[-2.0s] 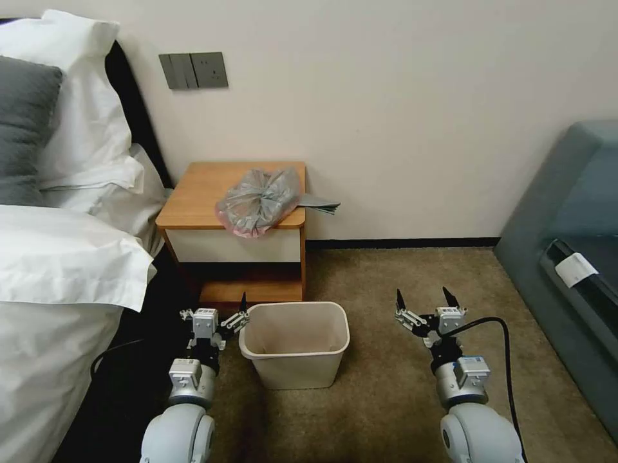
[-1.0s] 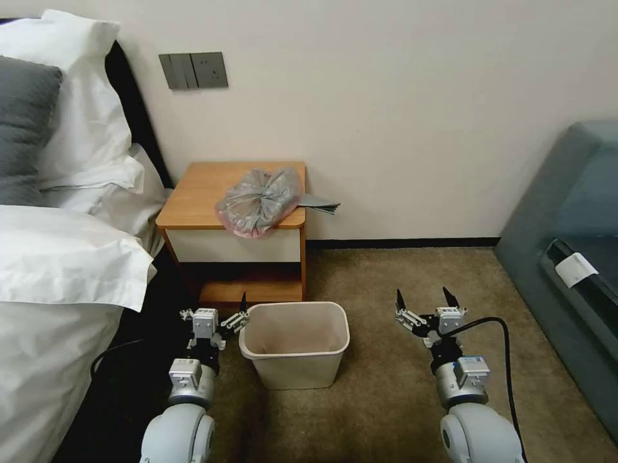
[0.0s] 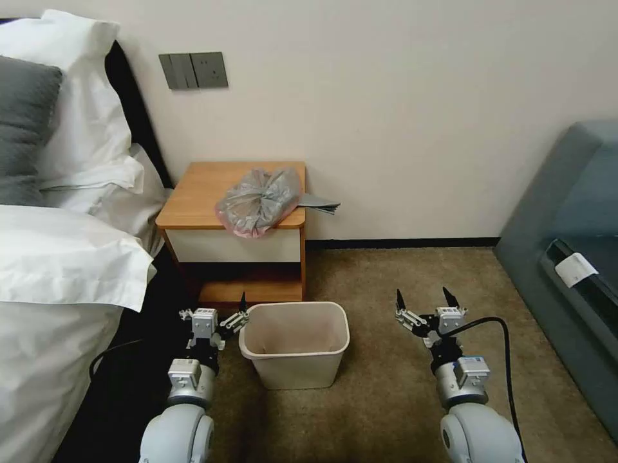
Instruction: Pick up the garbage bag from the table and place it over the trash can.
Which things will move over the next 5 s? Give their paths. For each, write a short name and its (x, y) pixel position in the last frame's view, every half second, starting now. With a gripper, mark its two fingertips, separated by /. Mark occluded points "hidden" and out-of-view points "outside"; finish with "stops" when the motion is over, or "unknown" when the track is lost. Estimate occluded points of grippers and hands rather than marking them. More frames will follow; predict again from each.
gray plastic garbage bag: (265, 202) (265, 202) (265, 202) (265, 202) (265, 202) (265, 202) (265, 202) (265, 202) (265, 202) (265, 202) (258, 223)
robot's left gripper: (197, 290)/(242, 292) (134, 279)/(190, 275) (91, 277)/(158, 271) (95, 280)/(160, 274) (105, 281)/(169, 276) (95, 284)/(161, 277) (95, 282)/(159, 272) (94, 281)/(158, 272) (91, 282)/(156, 272) (89, 280)/(154, 271) (86, 280)/(153, 271)
robot's right gripper: (444, 290)/(399, 292) (463, 275)/(407, 273) (464, 269)/(407, 267) (419, 271)/(377, 265) (356, 262)/(341, 241) (340, 239)/(339, 210) (331, 235)/(328, 209) (331, 220)/(326, 195) (326, 212)/(322, 194) (325, 205)/(324, 202) (321, 226)/(320, 226)

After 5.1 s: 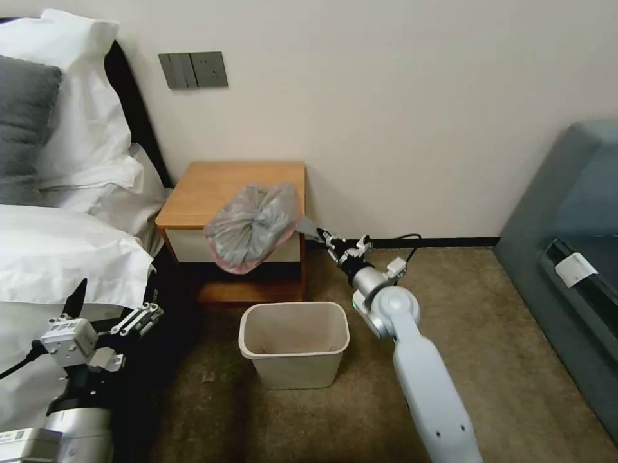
gray plastic garbage bag: (257, 227) (249, 278) (257, 320) (255, 328) (258, 330) (267, 330) (268, 329) (263, 329) stops
robot's left gripper: (85, 280)/(152, 271) (82, 281)/(151, 272) (86, 281)/(154, 273) (95, 284)/(161, 278) (94, 287)/(160, 281) (85, 290)/(152, 282) (85, 291)/(152, 283) (82, 291)/(149, 283) (85, 293)/(151, 284) (147, 294)/(202, 294) (212, 310)/(257, 312)
robot's right gripper: (319, 232)/(319, 232) (305, 257)/(305, 257) (311, 292)/(311, 292) (316, 307)/(316, 307) (324, 320)/(317, 315) (334, 327)/(316, 309) (334, 322)/(315, 300) (335, 326)/(313, 302) (349, 321)/(325, 293) (368, 307)/(344, 280) (382, 307)/(357, 280)

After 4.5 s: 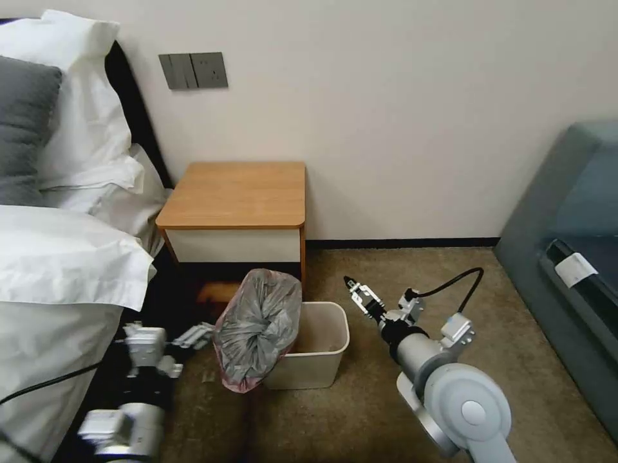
robot's left gripper: (147, 294)/(202, 294) (212, 310)/(257, 312) (196, 311)/(240, 309) (208, 315)/(250, 314) (204, 318)/(246, 318) (215, 322)/(256, 321) (218, 323)/(257, 322) (212, 323)/(252, 320) (219, 326)/(257, 323) (228, 326)/(254, 324) (242, 327)/(247, 327)
robot's right gripper: (368, 307)/(344, 280) (382, 307)/(357, 280) (383, 312)/(359, 284) (386, 314)/(362, 286) (387, 322)/(364, 293) (390, 324)/(367, 295) (394, 324)/(370, 295) (392, 326)/(369, 297) (391, 327)/(367, 299) (392, 327)/(368, 299) (396, 325)/(371, 296)

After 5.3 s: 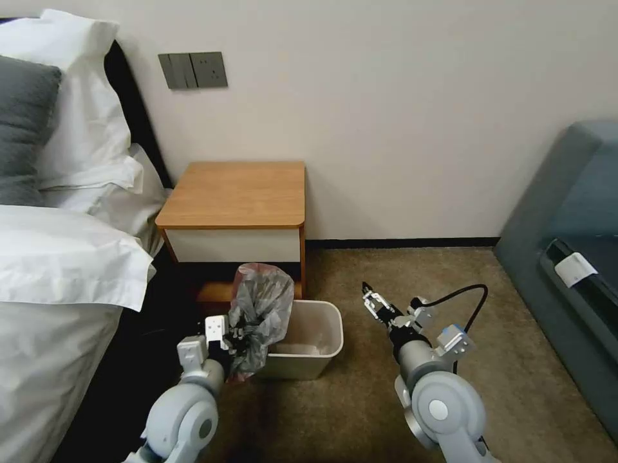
gray plastic garbage bag: (258, 320) (248, 292) (240, 285) (241, 285) (242, 284) (250, 281) (257, 280) (260, 281) (258, 280) (256, 281) (252, 281)
beige trash can: (287, 339) (284, 309) (276, 301) (278, 302) (279, 301) (278, 298) (274, 292) (268, 287) (265, 286) (264, 286) (260, 284)
robot's left gripper: (237, 319)/(241, 319) (225, 288)/(230, 288) (214, 279)/(219, 279) (216, 277)/(220, 278) (217, 278)/(221, 278) (215, 280)/(220, 280) (211, 279)/(215, 278) (206, 275)/(210, 274) (202, 274)/(206, 273) stops
robot's right gripper: (391, 307)/(364, 284) (333, 278)/(303, 282) (308, 252)/(274, 265) (294, 250)/(268, 257) (278, 252)/(270, 254) (293, 241)/(293, 241) (318, 235)/(318, 235) (327, 237)/(327, 237) (328, 235)/(328, 235) (330, 244)/(330, 244) (330, 246)/(325, 244)

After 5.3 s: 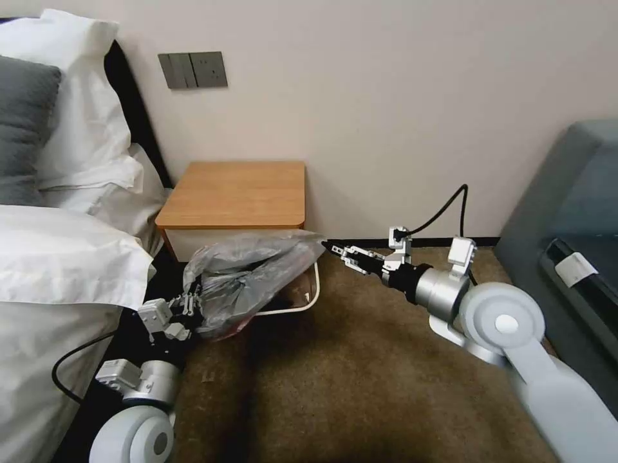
gray plastic garbage bag: (248, 281) (241, 276) (243, 272) (245, 268) (244, 265) (243, 261) (244, 260) (245, 266) (242, 266) (236, 265) (233, 264)
beige trash can: (256, 283) (250, 278) (251, 273) (253, 270) (251, 269) (250, 267) (245, 266) (245, 268) (243, 268) (237, 268) (234, 268)
robot's left gripper: (194, 274)/(198, 272) (188, 271)/(192, 269) (187, 263)/(192, 261) (188, 258)/(193, 258) (187, 257)/(192, 256) (185, 258)/(190, 257) (178, 258)/(183, 256) (179, 256)/(183, 255) (174, 258)/(178, 257) (165, 258)/(169, 256) (161, 257)/(165, 256)
robot's right gripper: (340, 248)/(326, 244) (309, 275)/(284, 251) (287, 285)/(260, 257) (276, 283)/(249, 259) (268, 274)/(255, 264) (266, 273)/(266, 273) (284, 290)/(284, 290) (280, 305)/(280, 305) (290, 302)/(290, 301) (307, 306)/(288, 305) (350, 231)/(317, 228)

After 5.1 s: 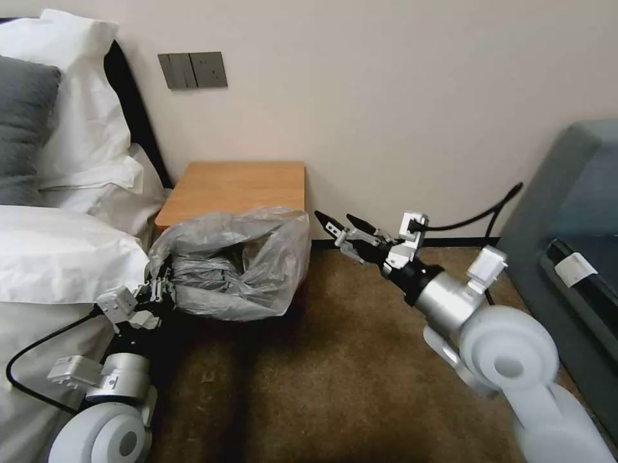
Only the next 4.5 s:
gray plastic garbage bag: (233, 264) (241, 267) (245, 268) (248, 267) (250, 265) (251, 264) (250, 261) (247, 255) (239, 255) (241, 254)
beige trash can: (234, 268) (240, 269) (244, 269) (246, 268) (248, 267) (250, 266) (249, 264) (245, 260) stops
robot's left gripper: (163, 256)/(167, 255) (172, 254)/(176, 253) (177, 254)/(181, 253) (178, 255)/(182, 254) (183, 255)/(187, 254) (183, 250)/(187, 249) (182, 251)/(185, 249) (176, 253)/(179, 251) stops
robot's right gripper: (349, 218)/(319, 214) (329, 224)/(311, 209) (313, 220)/(302, 208) (308, 215)/(306, 212) (312, 210)/(312, 210) (310, 228)/(310, 228) (307, 238)/(307, 238) (327, 238)/(319, 230) (344, 277)/(343, 253) (321, 279)/(319, 258)

